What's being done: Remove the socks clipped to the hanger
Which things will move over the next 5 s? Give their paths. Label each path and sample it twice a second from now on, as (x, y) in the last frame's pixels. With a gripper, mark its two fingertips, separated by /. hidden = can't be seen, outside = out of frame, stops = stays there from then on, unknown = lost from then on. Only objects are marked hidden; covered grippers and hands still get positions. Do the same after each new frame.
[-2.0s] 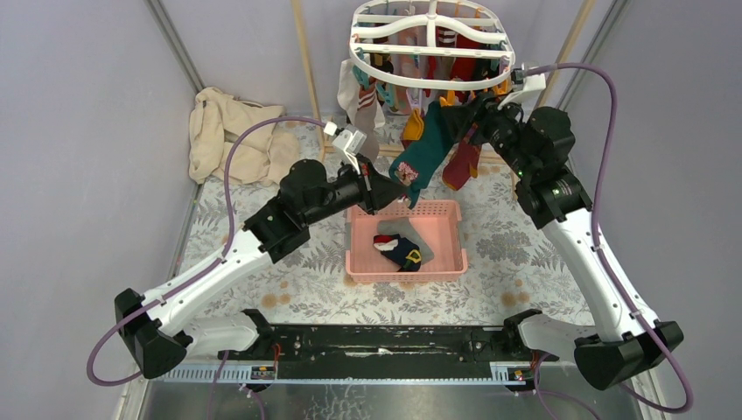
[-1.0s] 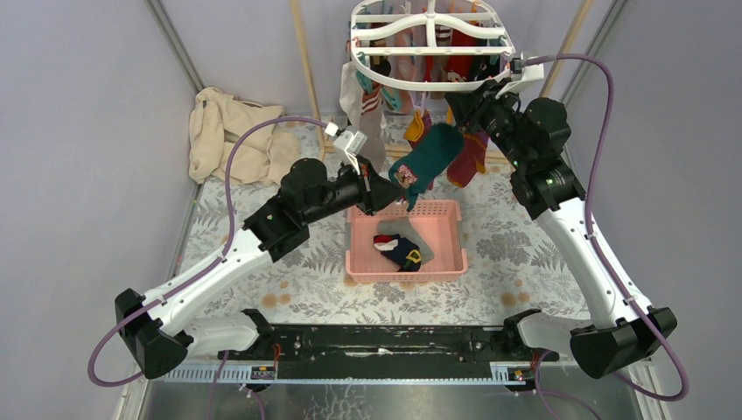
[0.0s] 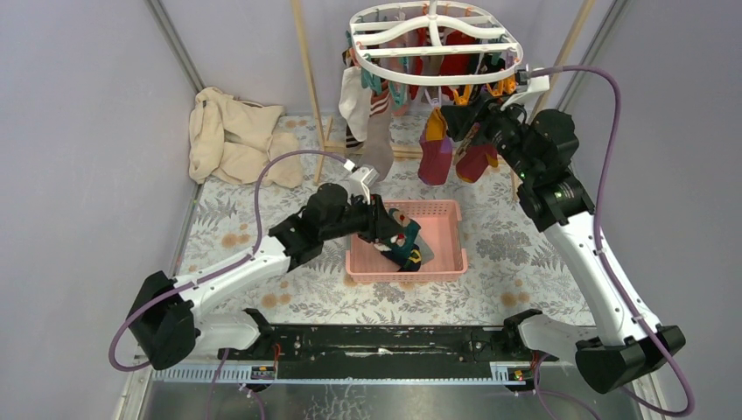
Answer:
white round clip hanger: (436, 45) (437, 45) (438, 45) (438, 45) (438, 45) (433, 45) (426, 45) stops
black sock with white stripes: hidden (492, 70) (491, 72) (490, 72) (489, 72) (487, 76) (466, 115) (442, 142) (431, 138) (442, 138) (453, 137)
robot's left gripper: (400, 227)/(404, 229) (387, 231)/(409, 239) (384, 226)/(406, 234) stops
robot's right gripper: (443, 106)/(466, 103) (475, 109)/(504, 112) (549, 100)/(576, 117) (518, 110)/(533, 122) (491, 116)/(501, 123) (457, 125)/(466, 129) (420, 156)/(430, 157) (433, 170)/(451, 169) (426, 157)/(442, 155) (430, 136)/(451, 134) (446, 131)/(470, 129)

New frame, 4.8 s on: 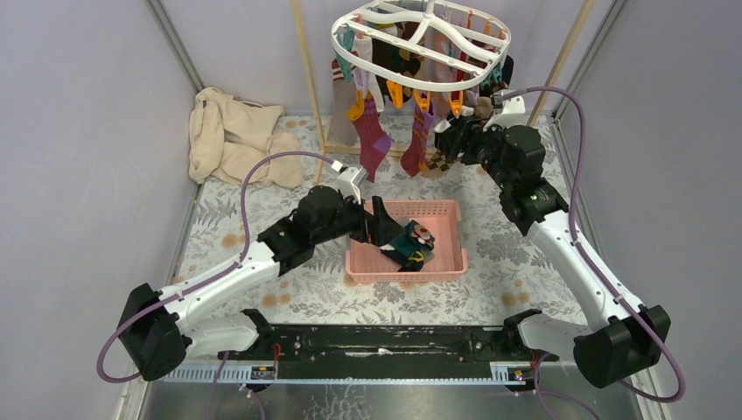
black sock with white stripes: (450, 137) (459, 138) (459, 137) (470, 137) (462, 144) (461, 149) (436, 159) (427, 162) (421, 164) stops
plain black sock: (499, 86) (497, 84) (499, 81) (501, 79) (501, 79) (499, 82) (497, 88) (492, 99) stops
robot's left gripper: (382, 222)/(405, 230) (382, 222)/(405, 230) (378, 223)/(401, 232) (379, 221)/(402, 230) (393, 218)/(414, 229) (414, 220)/(433, 233) (424, 209)/(444, 221) (413, 192)/(430, 200) (408, 178)/(418, 182) (411, 178)/(411, 178) (408, 173)/(408, 173)
robot's right gripper: (441, 133)/(465, 131) (451, 133)/(481, 131) (447, 132)/(466, 130) (457, 133)/(457, 133) (458, 141)/(459, 141) (461, 149)/(462, 149) (437, 161)/(437, 161) (430, 168)/(430, 168) (425, 169)/(425, 169) (421, 172)/(422, 171) (432, 166)/(447, 164)

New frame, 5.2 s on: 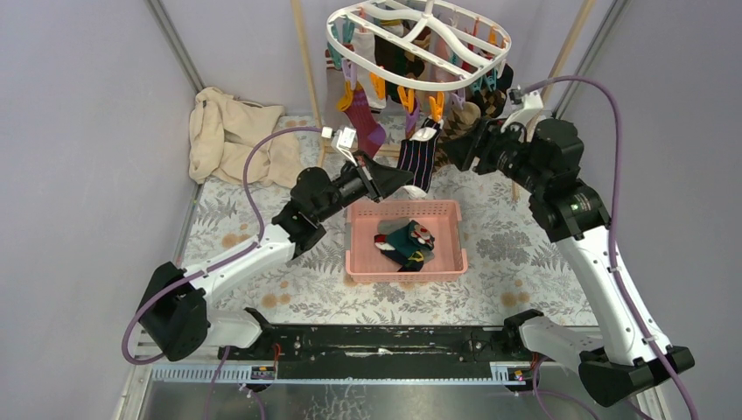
robot's right gripper: (443, 144)/(461, 141) (437, 114)/(458, 111) (437, 106)/(455, 103) (438, 101)/(456, 99) (445, 92)/(458, 91) (438, 98)/(457, 97) (437, 98)/(461, 96) (451, 103)/(470, 102) (439, 105)/(460, 104) (433, 103)/(454, 100) (422, 99)/(443, 96)

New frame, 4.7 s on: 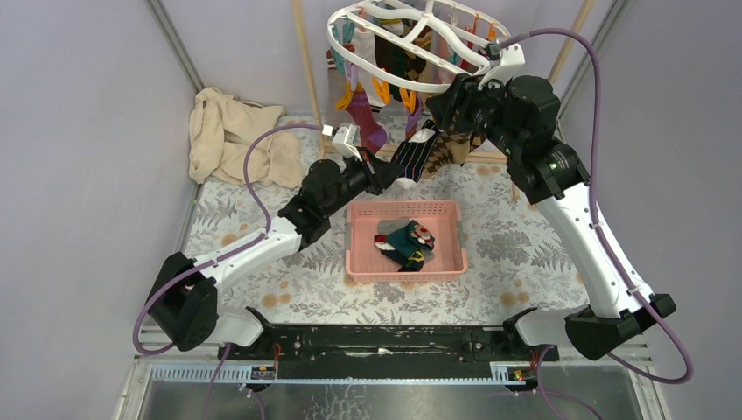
black sock with white stripes: (415, 154) (414, 155) (415, 155) (400, 183) (392, 232) (387, 243) (386, 245) (386, 248) (382, 251) stops
robot's left gripper: (402, 165)/(402, 165) (402, 165)/(402, 165) (402, 165)/(402, 165) (397, 191)/(397, 191) (401, 233)/(403, 233) (389, 245)/(405, 247) (383, 242)/(404, 245) (386, 233)/(409, 238) (388, 227)/(410, 234) stops
robot's right gripper: (427, 100)/(448, 97) (420, 101)/(440, 98) (431, 98)/(436, 97) (431, 97)/(437, 97) (425, 102)/(431, 101) (412, 114)/(439, 109) (464, 117)/(498, 118) (507, 118)/(534, 126) (487, 109)/(507, 116) (482, 115)/(500, 121) (477, 116)/(495, 121)

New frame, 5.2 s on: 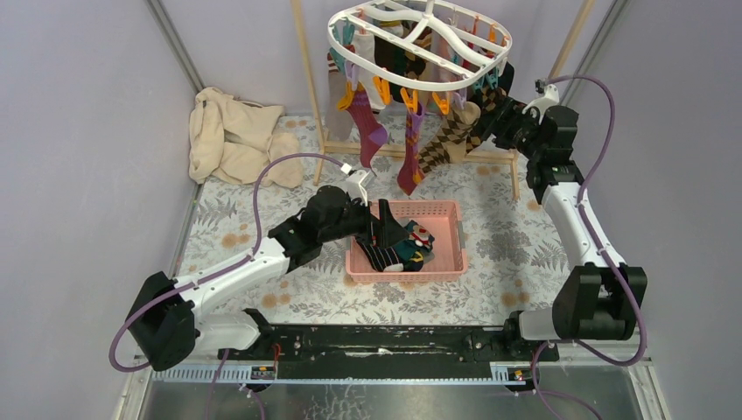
plain black sock: (481, 125) (475, 129) (472, 133) (474, 136) (473, 139) (439, 140) (417, 144) (419, 152) (422, 160) (431, 158) (430, 157)
robot's left gripper: (388, 227)/(410, 235) (389, 228)/(411, 236) (389, 228)/(411, 236) (393, 230)/(414, 238) (408, 216)/(427, 226) (414, 208)/(433, 217) (401, 197)/(422, 207) (397, 199)/(420, 208) (401, 192)/(424, 202) (413, 182)/(436, 195) (437, 177)/(437, 177)
robot's right gripper: (469, 119)/(487, 124) (445, 119)/(465, 123) (456, 128)/(458, 129) (469, 122)/(469, 122) (468, 131)/(468, 131) (426, 128)/(426, 128) (381, 141)/(381, 141) (397, 149)/(397, 149) (415, 160)/(415, 160) (425, 160)/(425, 160) (423, 163)/(423, 163)

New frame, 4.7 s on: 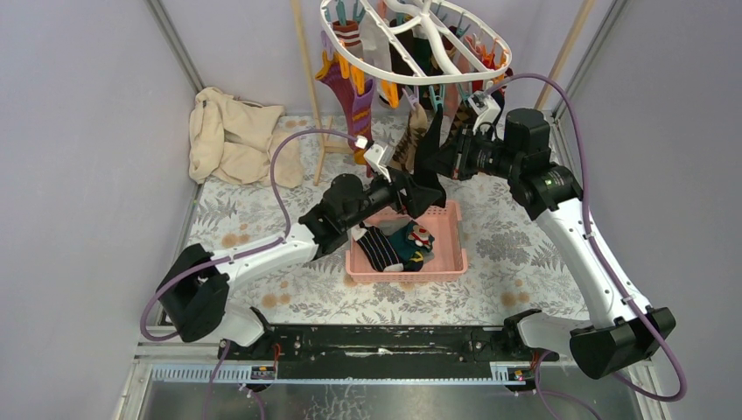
plain black sock: (430, 159) (430, 156) (435, 154) (439, 153) (439, 154) (436, 158) (432, 175) (422, 185) (407, 208) (399, 223) (400, 227)
robot's left gripper: (419, 178)/(440, 190) (437, 176)/(437, 176) (441, 168)/(441, 168) (441, 169)/(441, 169) (441, 168)/(441, 168) (441, 169)/(441, 169) (441, 168)/(441, 168) (433, 178)/(433, 178) (414, 206)/(414, 206) (408, 220)/(408, 220) (396, 219)/(418, 227)
robot's right gripper: (424, 163)/(424, 163) (425, 162)/(429, 162) (449, 139)/(469, 138) (452, 101)/(469, 100) (446, 96)/(468, 95) (440, 92)/(463, 90) (448, 86)/(457, 85) (446, 86)/(455, 86) (436, 95)/(463, 94) (470, 109)/(499, 114) (515, 106)/(539, 119)

